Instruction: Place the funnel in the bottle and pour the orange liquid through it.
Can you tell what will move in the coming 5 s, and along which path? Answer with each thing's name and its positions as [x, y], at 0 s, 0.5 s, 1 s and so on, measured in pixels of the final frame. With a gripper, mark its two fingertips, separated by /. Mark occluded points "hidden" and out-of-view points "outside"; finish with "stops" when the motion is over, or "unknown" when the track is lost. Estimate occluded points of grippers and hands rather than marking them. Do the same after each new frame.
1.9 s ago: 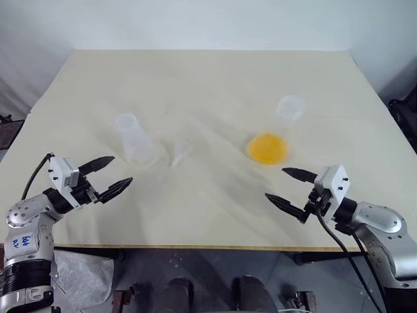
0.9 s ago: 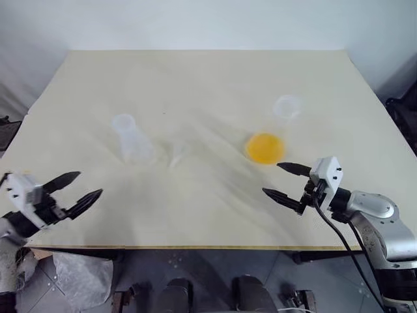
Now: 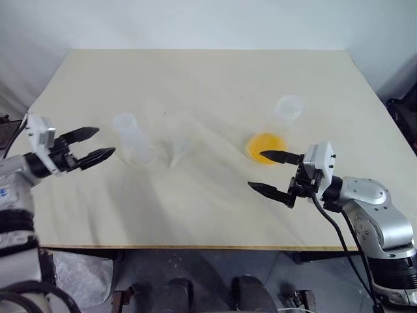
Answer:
translucent conical flask: [135, 141] [133, 141] [131, 141] [130, 141] [125, 118] [181, 122] [214, 152] [221, 158] stops
left gripper: [100, 129]/[116, 149] [112, 121]/[128, 140] [124, 113]/[139, 131] [129, 116]/[139, 128] [130, 90]/[138, 106] [195, 93]/[197, 115] [230, 130]/[232, 150] [238, 136]/[240, 154] [236, 137]/[238, 158] [212, 130]/[216, 160] [146, 132]/[160, 155]
right gripper: [259, 153]/[248, 183] [248, 148]/[236, 178] [236, 144]/[224, 173] [236, 141]/[224, 171] [249, 143]/[238, 172] [263, 138]/[250, 167] [269, 141]/[254, 170] [277, 154]/[262, 182] [280, 155]/[265, 183] [282, 148]/[267, 177] [276, 143]/[263, 175]

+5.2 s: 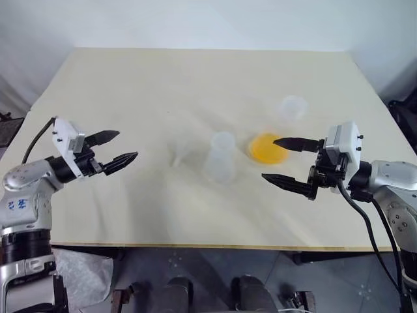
clear funnel: [180, 151] [184, 151] [184, 151] [184, 151] [185, 149] [186, 131] [195, 72] [214, 54] [223, 86] [229, 99] [234, 111]
left gripper: [120, 132]/[138, 153] [117, 143]/[137, 162] [165, 139]/[180, 157] [170, 143]/[184, 159] [178, 144]/[188, 155] [181, 134]/[184, 138] [194, 84]/[198, 88] [220, 72]/[224, 77] [229, 103]/[231, 108] [233, 114]/[235, 120] [237, 125]/[238, 130]
right gripper: [273, 142]/[261, 175] [253, 151]/[243, 185] [250, 159]/[237, 194] [250, 159]/[235, 193] [249, 160]/[235, 194] [255, 157]/[241, 191] [267, 138]/[251, 170] [273, 126]/[257, 158] [273, 132]/[256, 163] [272, 134]/[255, 165] [271, 137]/[255, 167]

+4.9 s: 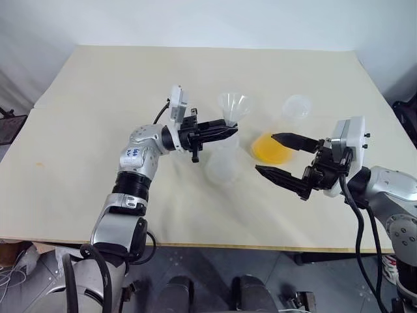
clear funnel: [233, 110] [235, 115] [235, 113] [227, 134] [225, 136] stops
left gripper: [237, 124]/[238, 129] [237, 130]/[238, 135] [236, 124]/[238, 138] [235, 119]/[237, 145] [197, 122]/[197, 149] [177, 126]/[177, 156] [175, 116]/[176, 151] stops
right gripper: [271, 136]/[255, 166] [271, 138]/[255, 168] [271, 138]/[255, 168] [272, 136]/[256, 167] [281, 138]/[264, 168] [307, 139]/[286, 164] [323, 119]/[298, 137] [304, 114]/[283, 128] [293, 106]/[272, 117] [289, 100]/[267, 113] [285, 103]/[268, 111]

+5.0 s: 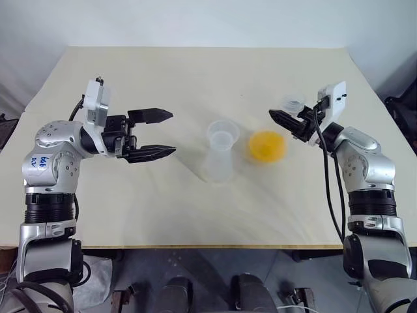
clear plastic bottle: [276, 130] [269, 113] [263, 107] [257, 102] [257, 96] [260, 89] [264, 91] [261, 83] [260, 78] [260, 72] [259, 72]
left gripper: [173, 115]/[176, 149] [179, 117]/[183, 150] [183, 120]/[189, 152] [186, 122]/[194, 154] [191, 123]/[198, 156] [193, 124]/[200, 156] stops
right gripper: [285, 103]/[268, 111] [272, 87]/[254, 102] [258, 82]/[244, 105] [243, 77]/[234, 107] [234, 77]/[231, 108] [229, 80]/[233, 108] [232, 90]/[237, 113] [227, 85]/[233, 108] [225, 85]/[232, 106] stops

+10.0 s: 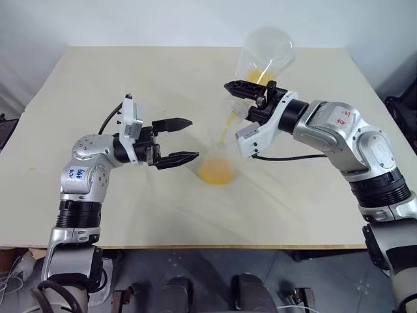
clear plastic bottle: [260, 68] [261, 67] [259, 66] [259, 64] [258, 63] [257, 57] [256, 73] [270, 99] [291, 134] [292, 140] [292, 140]
left gripper: [193, 123]/[199, 154] [192, 122]/[199, 153] [192, 122]/[198, 153] [192, 122]/[198, 153] [192, 122]/[198, 153] [192, 123]/[198, 153] [191, 123]/[198, 153] [188, 123]/[195, 153] [183, 124]/[191, 154] [183, 113]/[188, 145] [177, 115]/[182, 146]
right gripper: [224, 85]/[232, 102] [225, 85]/[232, 101] [223, 86]/[231, 101] [222, 85]/[230, 100] [221, 85]/[229, 100] [220, 82]/[228, 95] [222, 84]/[230, 103] [253, 90]/[250, 107] [300, 107]/[283, 113] [308, 112]/[279, 121] [319, 125]/[289, 139]

